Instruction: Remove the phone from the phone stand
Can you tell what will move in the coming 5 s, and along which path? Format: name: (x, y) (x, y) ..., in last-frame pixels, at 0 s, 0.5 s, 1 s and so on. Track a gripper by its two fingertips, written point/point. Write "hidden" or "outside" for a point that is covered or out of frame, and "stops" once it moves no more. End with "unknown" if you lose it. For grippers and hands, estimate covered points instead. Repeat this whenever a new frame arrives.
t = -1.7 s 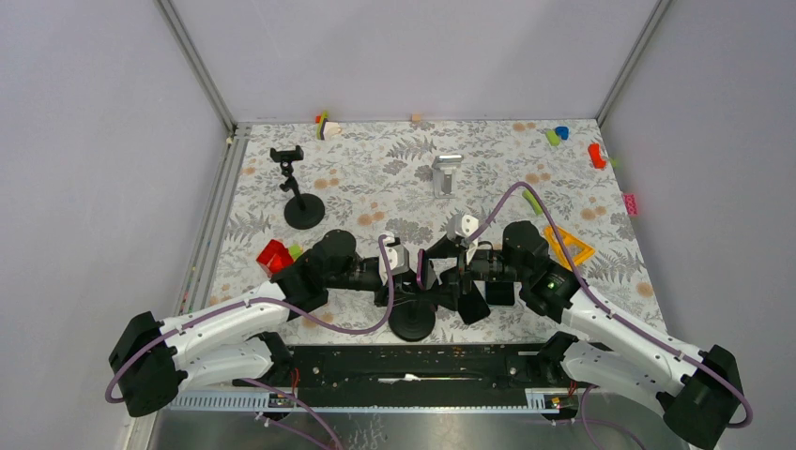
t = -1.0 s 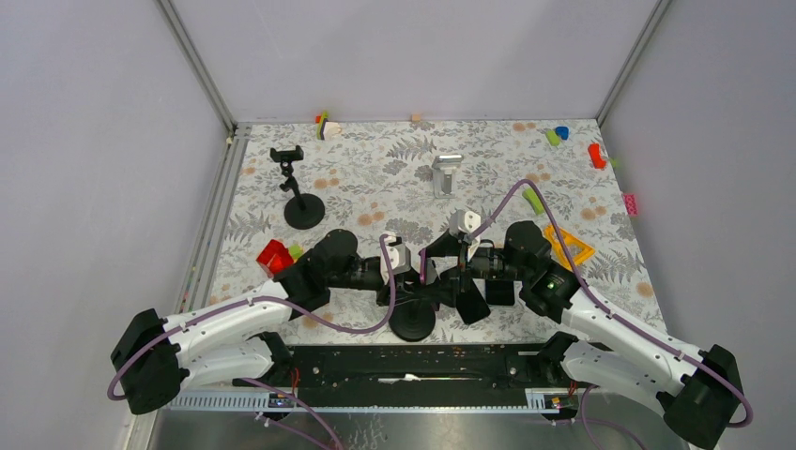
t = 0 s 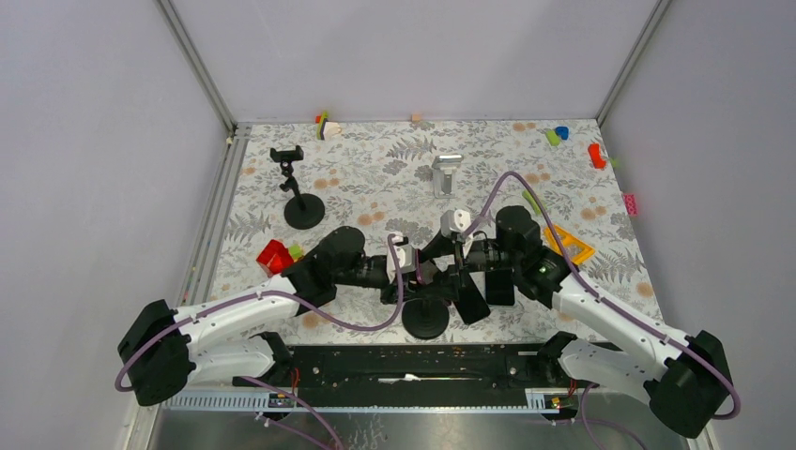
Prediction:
purple phone: (418, 266) (419, 264) (421, 265) (427, 271) (432, 277) (440, 278) (451, 282) (460, 284) stops
black round-base phone stand: (424, 300) (426, 299) (428, 300) (432, 304) (437, 308) (439, 311) stops
robot's left gripper: (431, 287)/(432, 297) (433, 286)/(434, 297) (434, 286)/(435, 297) (440, 295)/(439, 305) (441, 300)/(441, 309) (444, 302)/(444, 310) (445, 306)/(445, 312) (448, 307)/(448, 311) (451, 300)/(447, 333) (450, 287)/(448, 318) (455, 293)/(453, 315)
robot's right gripper: (416, 288)/(415, 257) (417, 286)/(413, 256) (418, 284)/(412, 256) (429, 292)/(417, 266) (431, 297)/(420, 270) (433, 293)/(432, 266) (439, 289)/(440, 264) stops

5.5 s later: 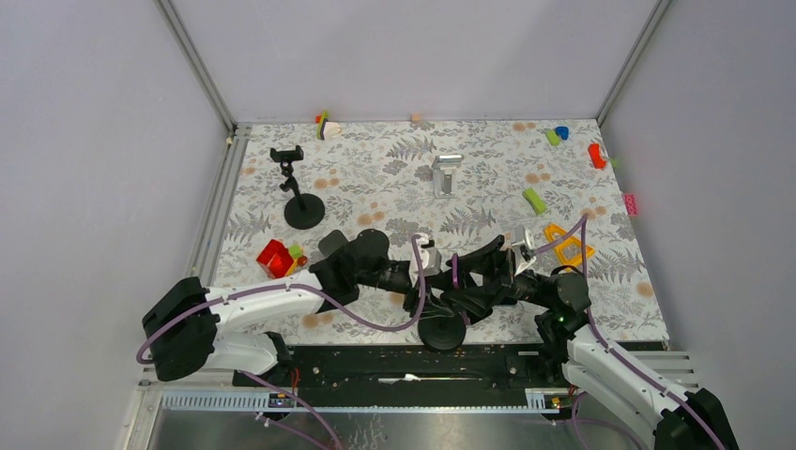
purple phone: (456, 281) (455, 277) (444, 265) (420, 260) (414, 255) (417, 252) (432, 253) (443, 256) (446, 266) (429, 276) (410, 282)
black round-base phone stand: (442, 312) (441, 309) (439, 297) (416, 292) (418, 288) (425, 287) (431, 296) (435, 305) (435, 312) (433, 318) (427, 317)
robot's left gripper: (458, 292)/(456, 313) (461, 294)/(460, 309) (453, 286)/(453, 296) (422, 278)/(423, 287) (426, 280)/(427, 290) (431, 273)/(433, 284) (438, 279)/(439, 289) (443, 294)/(443, 305) (441, 295)/(441, 306) (436, 316)/(434, 326) (434, 312)/(432, 321)
robot's right gripper: (444, 291)/(446, 262) (444, 289)/(447, 261) (434, 282)/(439, 253) (405, 271)/(411, 244) (405, 271)/(409, 244) (407, 259)/(405, 237) (417, 256)/(419, 236) (433, 235)/(439, 220) (440, 240)/(450, 223) (460, 218)/(460, 218) (469, 221)/(469, 221)

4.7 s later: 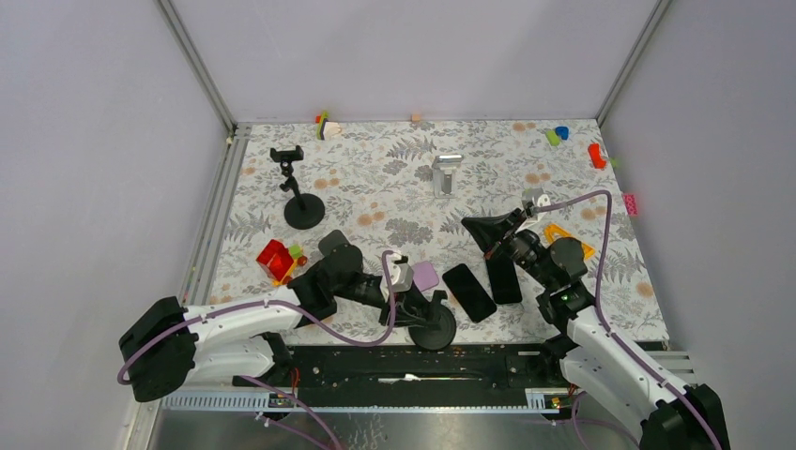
black round-base phone stand: (432, 319) (421, 311) (419, 217) (411, 196) stops
robot's left gripper: (435, 314)/(433, 324) (434, 300)/(434, 309) (431, 194)/(433, 200) (402, 174)/(421, 188) (382, 181)/(408, 191) (374, 192)/(401, 201) (353, 202)/(381, 211) (317, 202)/(351, 206) (298, 202)/(334, 201) stops
robot's right gripper: (463, 219)/(463, 219) (472, 224)/(473, 224) (477, 232)/(478, 231) (472, 238)/(472, 238) (469, 244)/(475, 242) (449, 256)/(465, 243) (422, 272)/(432, 248) (418, 288)/(416, 256) (419, 291)/(411, 261) (421, 295)/(411, 265) (414, 288)/(409, 269)

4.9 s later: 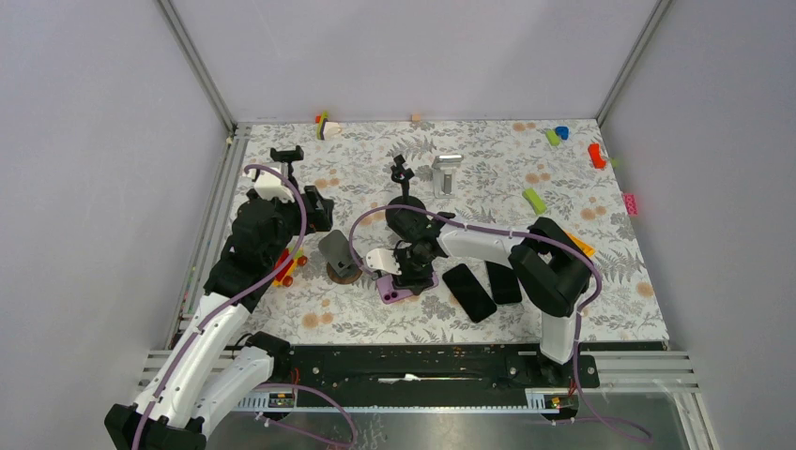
purple phone: (408, 285) (392, 259) (379, 239) (380, 238) (376, 240) (369, 242) (352, 256) stops
grey stand with round wooden base: (341, 257) (341, 257) (341, 257) (341, 257) (338, 258) (334, 258) (317, 263) stops
robot's right gripper: (416, 289)/(410, 272) (409, 281)/(409, 281) (390, 269)/(403, 246) (380, 255)/(405, 234) (379, 253)/(405, 235) (384, 251)/(405, 236) (399, 248)/(399, 248) (371, 259)/(401, 246) (340, 270)/(373, 260) (342, 273)/(373, 262) (345, 281)/(369, 269)

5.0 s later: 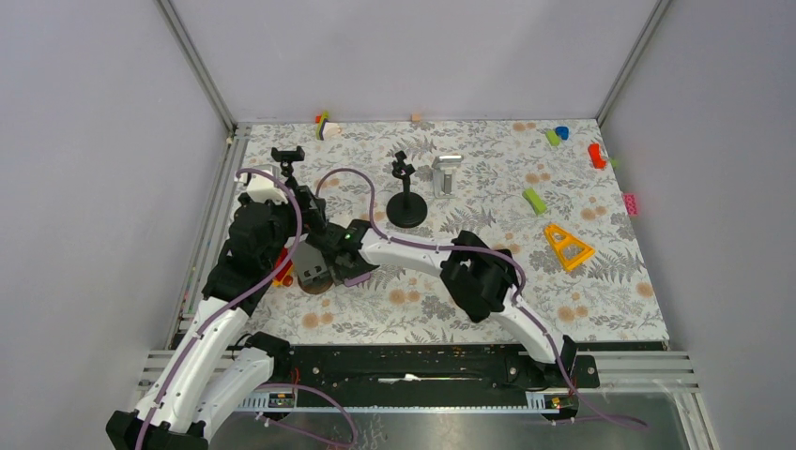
purple phone: (350, 259) (395, 266) (400, 283) (400, 293) (398, 286) (396, 281) (402, 279) (404, 299) stops
robot's left gripper: (286, 204)/(323, 199) (287, 204)/(324, 200) (324, 223)/(355, 222) (367, 264)/(396, 265) (374, 285)/(401, 281) (400, 277)/(401, 277) (406, 274)/(407, 275) (406, 298)/(408, 299) (403, 293)/(416, 305) (404, 289)/(425, 308) (377, 246)/(406, 252)
robot's right gripper: (346, 280)/(369, 270) (391, 286)/(416, 277) (395, 322)/(417, 317) (397, 309)/(416, 312) (395, 300)/(412, 305) (398, 299)/(412, 302) (431, 289)/(455, 287) (458, 284)/(485, 284) (497, 277)/(522, 285) (502, 280)/(527, 289) (473, 289)/(499, 292)

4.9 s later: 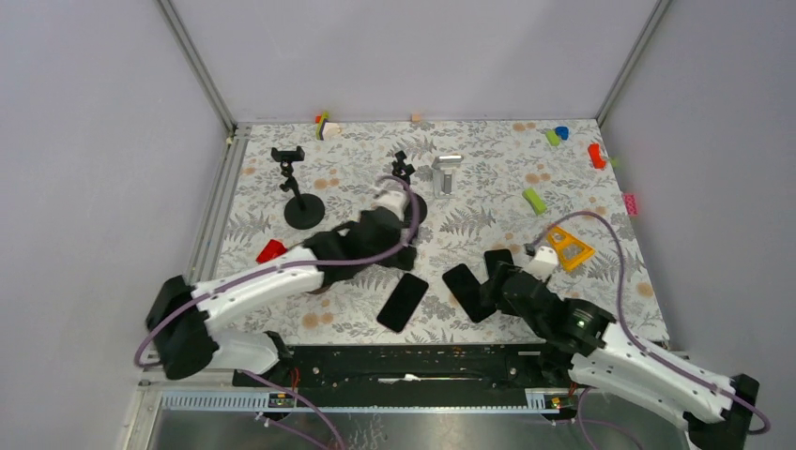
purple phone: (403, 302) (403, 302) (411, 305) (419, 307) (429, 306) (437, 305) (446, 303) stops
robot's left gripper: (386, 247)/(417, 256) (364, 293)/(384, 297) (360, 304)/(378, 310) (374, 304)/(392, 310) (394, 306)/(413, 312) (414, 305)/(432, 313) (428, 301)/(449, 311) (382, 234)/(415, 244) (343, 218)/(377, 226) (330, 232)/(363, 245) (332, 251)/(363, 265)
robot's right gripper: (481, 287)/(510, 293) (434, 298)/(448, 298) (421, 299)/(429, 299) (418, 294)/(424, 294) (444, 268)/(453, 267) (487, 267)/(497, 268) (498, 271)/(514, 274) (474, 256)/(509, 258) (444, 171)/(483, 172) (428, 136)/(465, 132) (434, 152)/(468, 148)

